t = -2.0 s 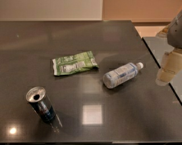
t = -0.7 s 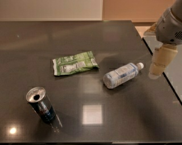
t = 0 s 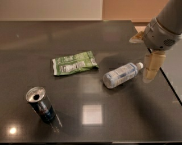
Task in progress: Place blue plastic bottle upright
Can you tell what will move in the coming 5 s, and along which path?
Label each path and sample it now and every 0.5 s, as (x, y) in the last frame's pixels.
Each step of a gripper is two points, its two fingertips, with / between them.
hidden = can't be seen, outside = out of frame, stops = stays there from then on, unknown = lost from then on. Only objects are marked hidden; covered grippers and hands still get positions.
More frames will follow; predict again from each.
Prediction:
blue plastic bottle: (122, 75) (122, 75) (122, 75) (122, 75) (122, 75) (122, 74) (122, 72) (121, 64) (117, 55) (115, 51) (114, 49)
robot gripper: (130, 41)/(146, 82) (123, 46)/(143, 84) (117, 52)/(140, 87) (113, 57)/(137, 87) (115, 63)/(132, 84) (117, 67)/(129, 80) (117, 64)/(129, 77) (116, 56)/(128, 70) (111, 48)/(125, 60) (108, 44)/(123, 55) (107, 43)/(122, 53)

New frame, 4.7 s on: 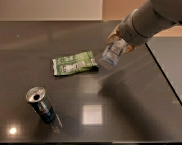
blue plastic bottle: (115, 50) (114, 48) (114, 47) (114, 45) (114, 45) (113, 44) (109, 42) (106, 41) (109, 40) (114, 40) (120, 44)
robot gripper: (107, 43)/(123, 53) (106, 42)/(122, 53) (106, 42)/(122, 52) (106, 41)/(122, 51) (107, 43)/(121, 51) (106, 45)/(120, 49) (102, 46)/(115, 45) (99, 46)/(111, 42) (102, 46)/(114, 42) (106, 47)/(118, 42) (113, 52)/(125, 46)

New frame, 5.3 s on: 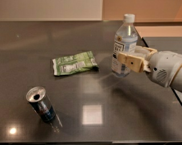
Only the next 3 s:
blue plastic bottle: (124, 47) (125, 53) (126, 59) (125, 62) (124, 65) (124, 68) (123, 70)
robot gripper: (117, 56)/(129, 49) (118, 62)/(130, 55) (119, 68)/(131, 60) (119, 72)/(131, 63) (118, 75)/(130, 65) (118, 78)/(130, 67) (117, 80)/(129, 69)

